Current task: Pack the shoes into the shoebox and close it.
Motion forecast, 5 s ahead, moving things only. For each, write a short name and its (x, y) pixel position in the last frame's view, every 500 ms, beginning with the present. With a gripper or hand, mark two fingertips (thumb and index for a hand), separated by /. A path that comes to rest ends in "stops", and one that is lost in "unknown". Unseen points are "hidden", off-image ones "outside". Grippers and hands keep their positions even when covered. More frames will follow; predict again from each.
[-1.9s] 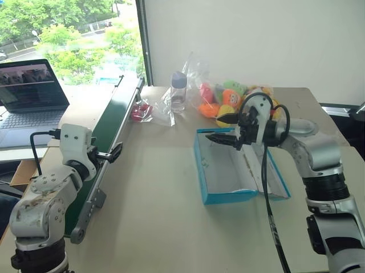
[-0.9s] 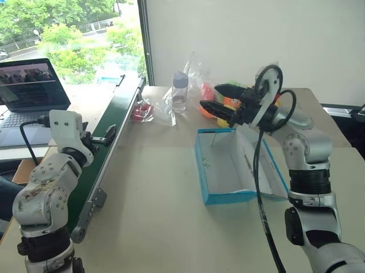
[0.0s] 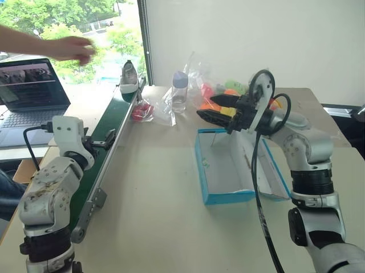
gray shoe with white sole: (129, 78) (121, 94) (113, 109) (103, 129) (109, 125) (154, 92) (198, 93) (209, 97) (226, 113) (234, 128) (236, 152)
left gripper: (109, 131)/(115, 129) (112, 125)/(119, 123) (94, 125)/(115, 123) (101, 130)/(106, 129) (102, 127)/(106, 126) (146, 96)/(149, 96) (189, 99)/(192, 101) (199, 100)/(202, 104) (178, 117)/(184, 126) (179, 134)/(185, 148) (181, 135)/(186, 150)
right gripper: (210, 98)/(196, 111) (212, 102)/(198, 116) (212, 105)/(198, 119) (212, 104)/(198, 119) (210, 106)/(197, 121) (202, 103)/(194, 104) (206, 102)/(199, 104) (207, 98)/(203, 100) (226, 109)/(223, 111) (234, 123)/(231, 125) (237, 144)/(234, 146)

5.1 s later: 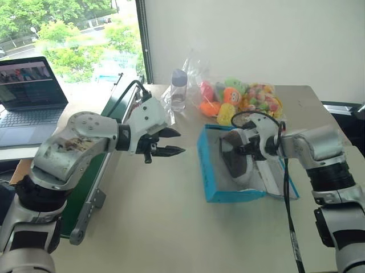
gray shoe with white sole: hidden (101, 56) (129, 75) (125, 85) (116, 100) (107, 118) (97, 138) (98, 131) (174, 95) (198, 94) (209, 114)
left gripper: (181, 135)/(186, 150) (182, 131)/(189, 161) (183, 133)/(190, 162) (184, 131)/(190, 161) (163, 125)/(177, 147) (123, 136)/(142, 147) (86, 155)/(107, 154) (91, 146)/(106, 146) (162, 111)/(177, 117) (180, 113)/(200, 118) (179, 113)/(196, 125)
right gripper: (237, 148)/(234, 151) (237, 150)/(234, 152) (235, 150)/(232, 154) (228, 143)/(224, 151) (215, 109)/(200, 121) (202, 113)/(189, 129) (193, 120)/(182, 138) (196, 117)/(185, 134) (201, 85)/(193, 87) (205, 78)/(201, 80) (215, 98)/(211, 100)
human hand: outside (91, 60)/(92, 51) (124, 77)/(127, 70) (46, 81)/(52, 78) outside outside outside outside outside outside outside

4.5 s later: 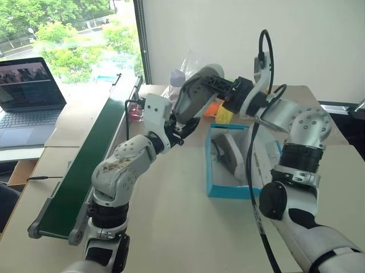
gray shoe with white sole: (230, 155) (230, 155) (231, 156) (231, 156) (232, 157) (234, 158) (235, 159) (236, 159) (236, 159) (237, 155) (237, 155)
gray shoe with white sole: (198, 94) (209, 114) (220, 134) (229, 154) (227, 158) (225, 163) (226, 165) (227, 165) (227, 165) (228, 163) (229, 163)
blue shoebox with hinged lid: (249, 164) (249, 164) (249, 164) (249, 164) (250, 164) (251, 164) (251, 164) (251, 164) (251, 164) (254, 158) (261, 146)
left gripper: (180, 113)/(200, 118) (179, 113)/(196, 125) (178, 113)/(192, 132) (177, 113)/(189, 138) (180, 116)/(189, 142) (182, 120)/(190, 147) (191, 126)/(195, 154) (187, 116)/(190, 142) (176, 99)/(180, 126) (171, 96)/(176, 123) (168, 102)/(172, 128)
right gripper: (205, 78)/(201, 80) (215, 98)/(211, 100) (225, 118)/(222, 120) (231, 139)/(228, 142) (235, 133)/(227, 138) (239, 127)/(225, 135) (262, 142)/(254, 146) (276, 197)/(271, 198) (275, 206)/(272, 207) (286, 183)/(283, 185) (310, 153)/(307, 155)

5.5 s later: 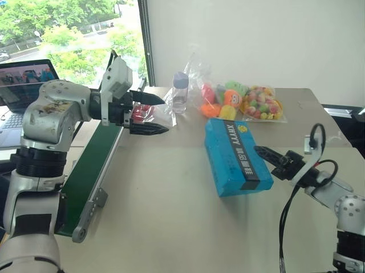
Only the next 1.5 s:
left gripper: (165, 102)/(169, 130) (164, 97)/(170, 124) (165, 93)/(171, 121) (167, 94)/(173, 122)
right gripper: (257, 146)/(254, 148) (234, 149)/(231, 151) (229, 151)/(226, 153) (227, 147)/(224, 149)

